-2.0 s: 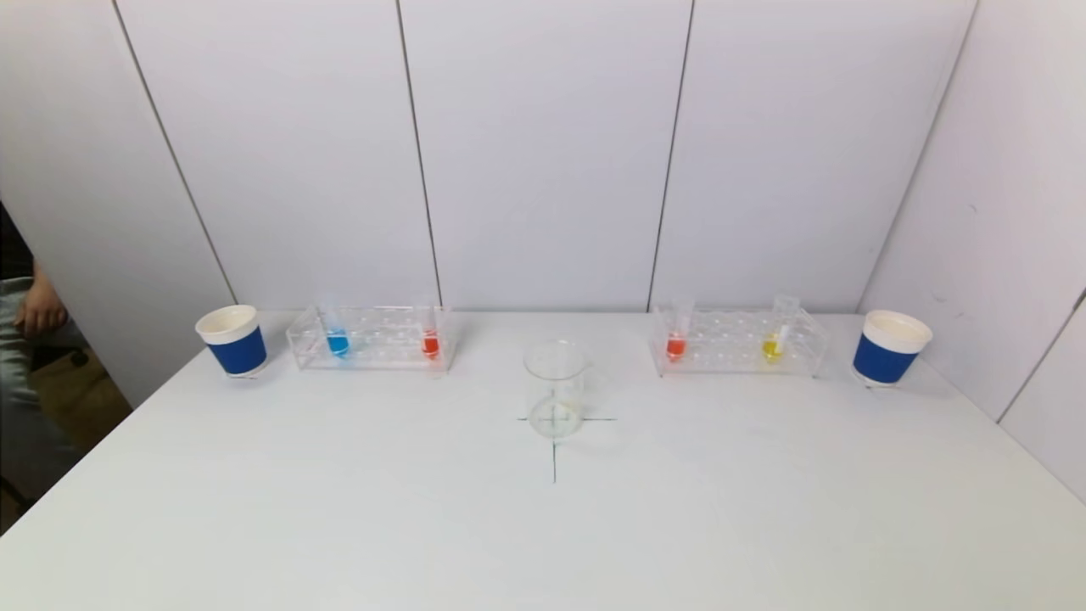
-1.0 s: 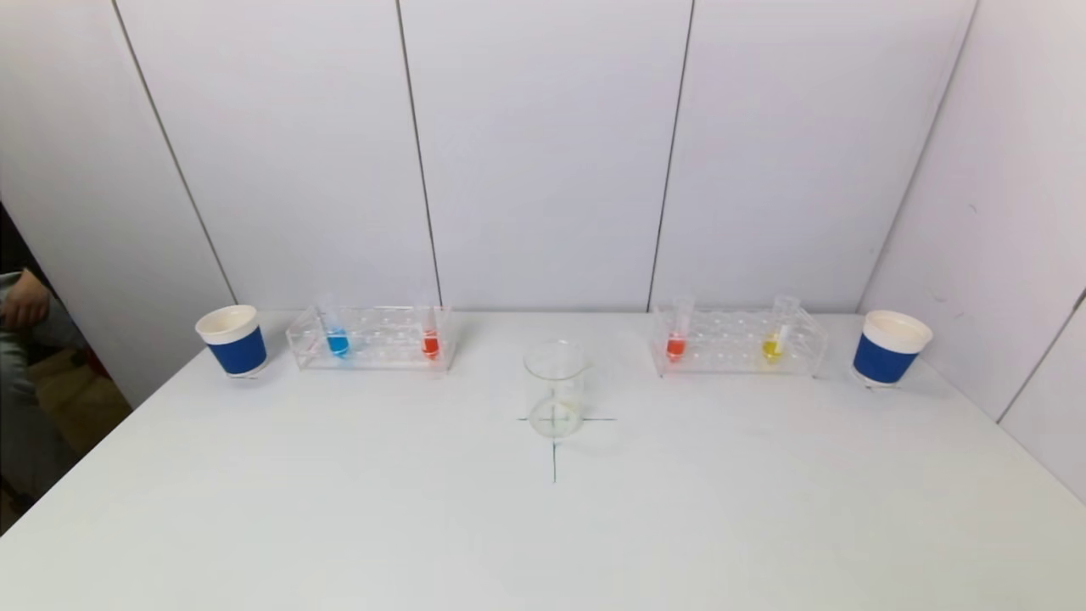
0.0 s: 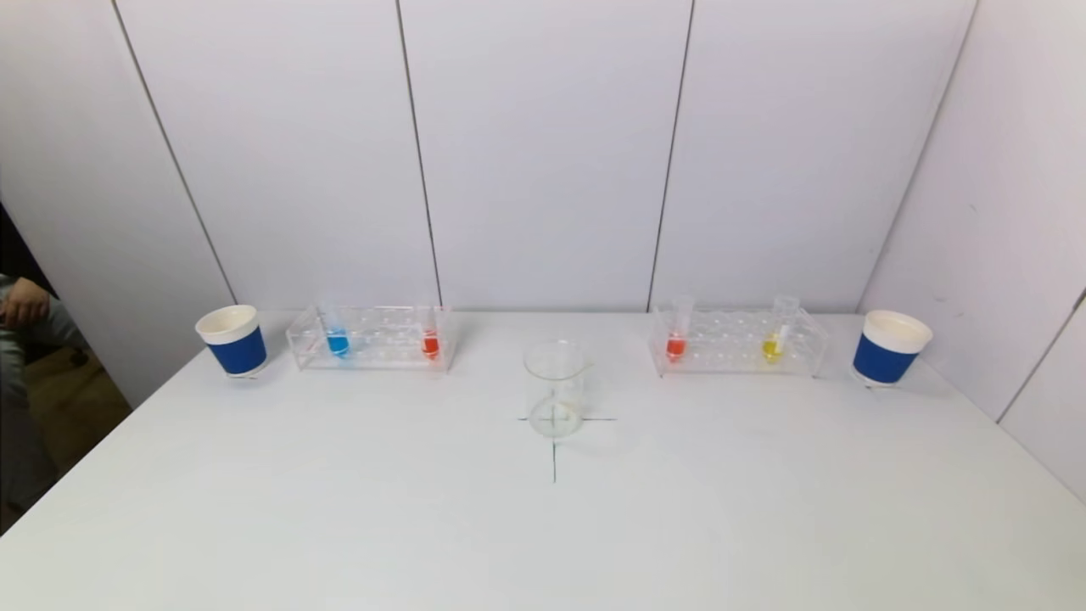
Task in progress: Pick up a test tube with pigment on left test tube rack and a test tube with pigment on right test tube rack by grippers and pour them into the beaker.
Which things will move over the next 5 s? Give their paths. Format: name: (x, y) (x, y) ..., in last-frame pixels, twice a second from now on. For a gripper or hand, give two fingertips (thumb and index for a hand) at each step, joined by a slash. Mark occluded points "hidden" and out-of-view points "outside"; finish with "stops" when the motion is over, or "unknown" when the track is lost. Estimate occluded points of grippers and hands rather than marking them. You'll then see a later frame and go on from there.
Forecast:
human hand: (2, 312)/(10, 326) (3, 312)/(12, 324) (2, 316)/(10, 328) (8, 325)/(18, 338) (14, 335)/(27, 349) (11, 346)/(24, 359) (0, 354)/(7, 364) (0, 358)/(3, 368) outside outside outside
robot's right gripper: outside (1079, 335)/outside (929, 308)/(1035, 308) (850, 334)/(941, 337) (804, 351)/(884, 356) (789, 342)/(865, 348) (779, 329)/(852, 335) (773, 319)/(843, 325) (769, 316)/(838, 323) (767, 308)/(835, 315) (766, 305)/(833, 312)

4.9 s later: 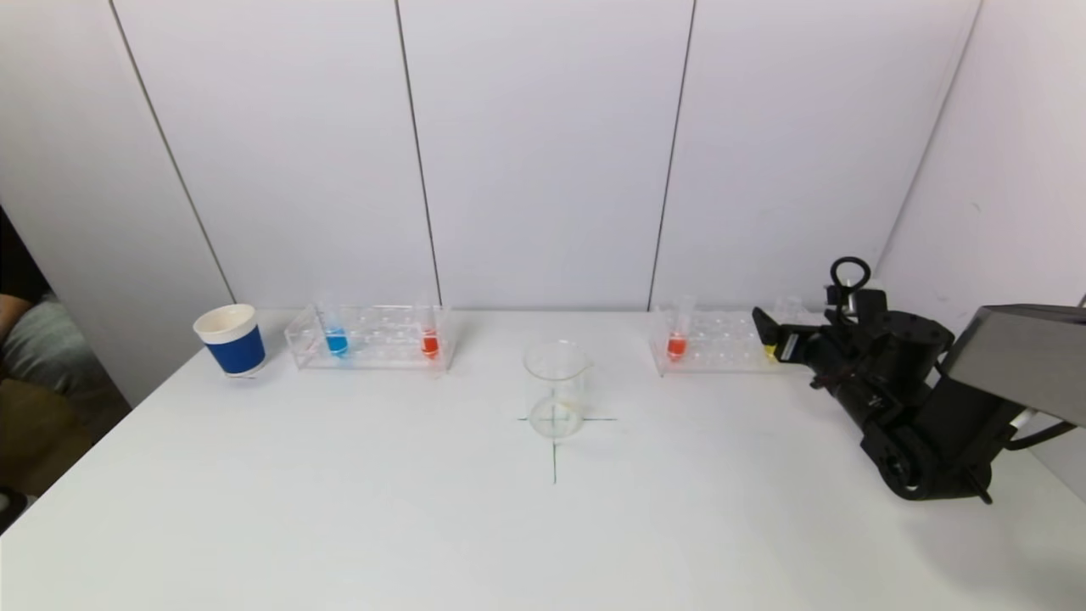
test tube with yellow pigment: (779, 329) (779, 329) (779, 329) (779, 329) (779, 329) (780, 329) (782, 329) (782, 328) (790, 312) (800, 284) (811, 253)
robot's right gripper: (766, 305)/(833, 312) (761, 306)/(827, 312) (757, 305)/(823, 310) (757, 302)/(822, 308) (756, 300)/(821, 306) (757, 301)/(820, 306) (778, 303)/(799, 305) (781, 302)/(797, 303) (787, 292)/(804, 293) (804, 259)/(822, 260) (815, 229)/(833, 229)

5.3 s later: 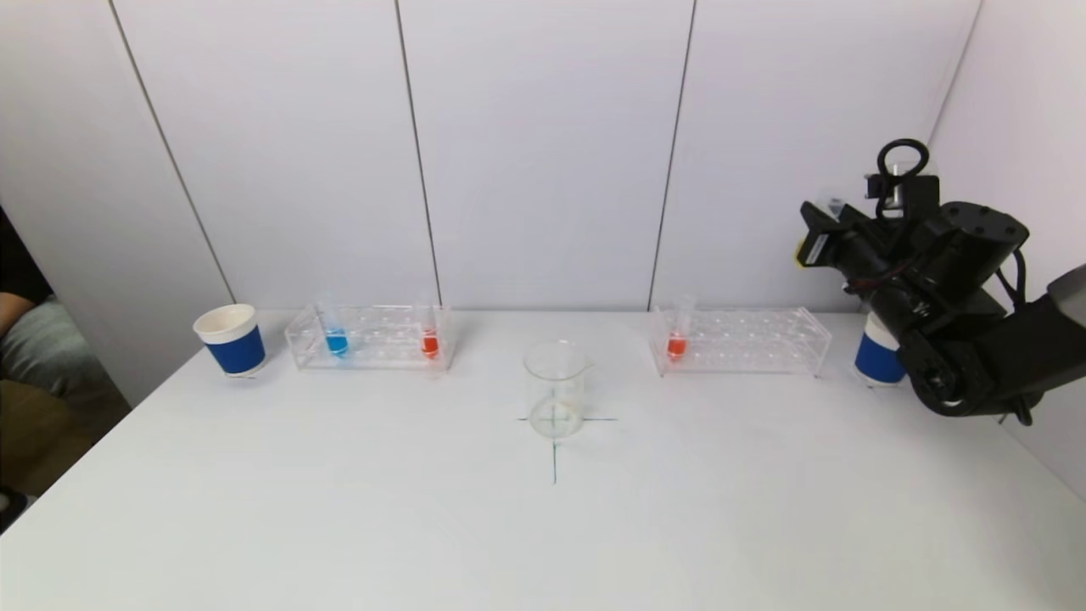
test tube with yellow pigment: (818, 233) (772, 206) (726, 179) (686, 172) (656, 206) (626, 240) (606, 266) (601, 280) (596, 287) stops
robot's right gripper: (818, 198)/(838, 199) (798, 142)/(819, 141) (733, 112)/(754, 108) (654, 141)/(675, 133) (618, 190)/(637, 179) (599, 221)/(615, 208) (590, 251)/(604, 237) (577, 271)/(590, 256) (572, 276)/(583, 259) (570, 282)/(580, 264) (568, 289)/(576, 271)

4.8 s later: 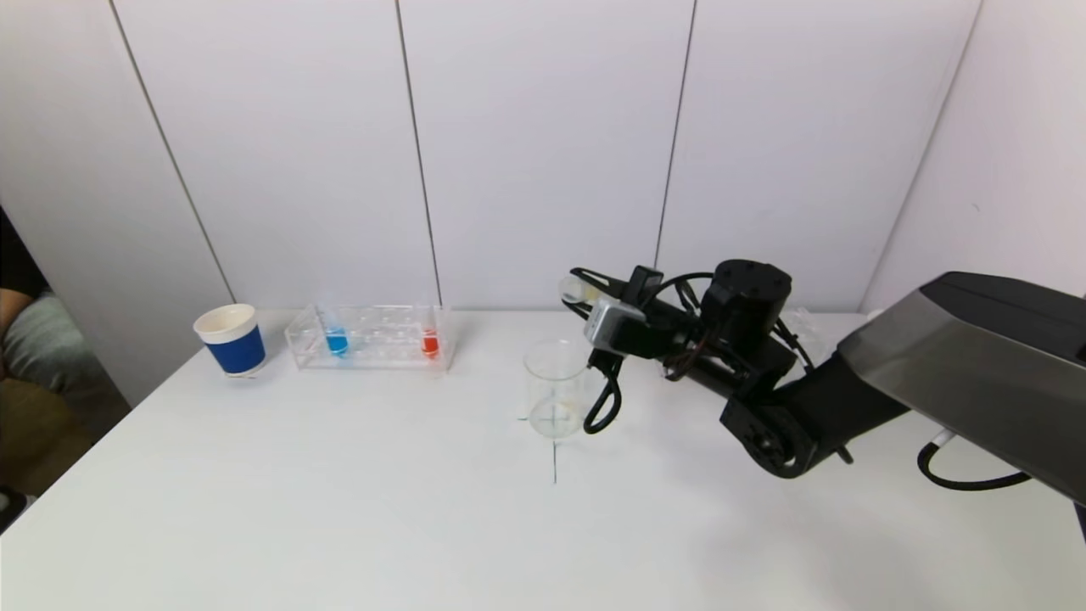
test tube with yellow pigment: (596, 292) (596, 294) (596, 296) (594, 300) (589, 310) (587, 315) (589, 316) (589, 312) stops
robot's right gripper: (570, 286)/(579, 268) (567, 295)/(574, 276) (572, 296)/(578, 278) (567, 300)/(571, 282) (565, 312)/(569, 294) stops

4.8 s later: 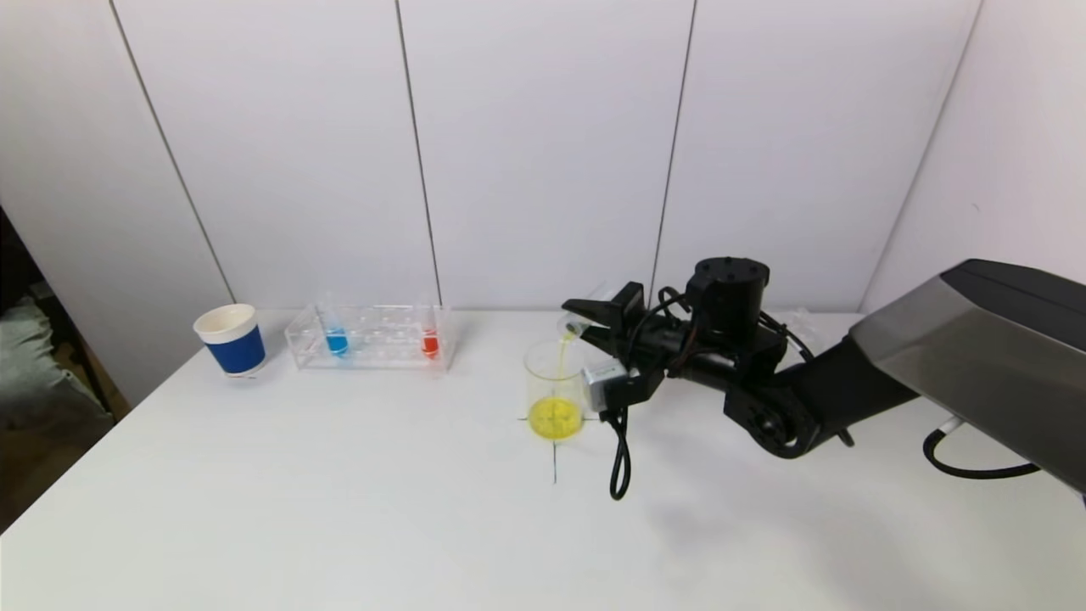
test tube with yellow pigment: (589, 309) (591, 304) (594, 295) (610, 255) (673, 206) (797, 177) (887, 182) (928, 208) (939, 237) (935, 264) (918, 287)
robot's right gripper: (572, 315)/(570, 299) (573, 314)/(570, 298) (572, 306)/(569, 291) (575, 242)/(584, 223) (657, 171)/(677, 160) (785, 134)/(809, 131) (891, 145)/(916, 146) (928, 171)/(952, 173) (938, 203)/(961, 206) (928, 231)/(950, 233) (916, 258)/(936, 261)

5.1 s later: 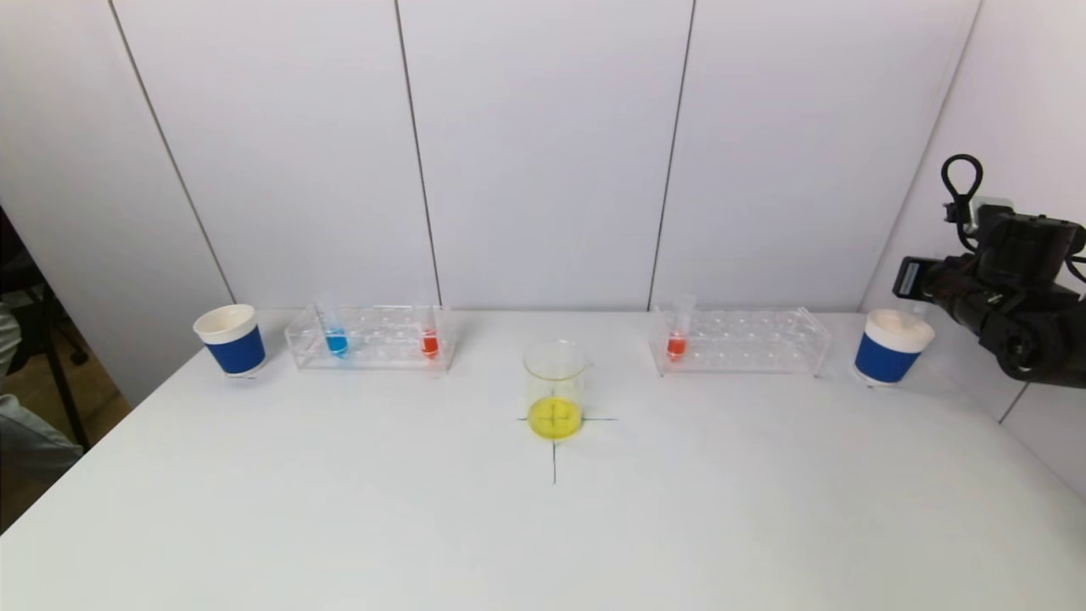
test tube with yellow pigment: (916, 290) (905, 310) (900, 317) (899, 319) (896, 328) (893, 333) stops
robot's right gripper: (915, 257)/(935, 260) (905, 279)/(925, 282) (903, 283)/(922, 286) (902, 284)/(921, 287) (904, 286)/(925, 289) (888, 283)/(950, 292) (884, 275)/(963, 288) (878, 240)/(963, 252) (895, 220)/(996, 230) (1018, 247)/outside outside

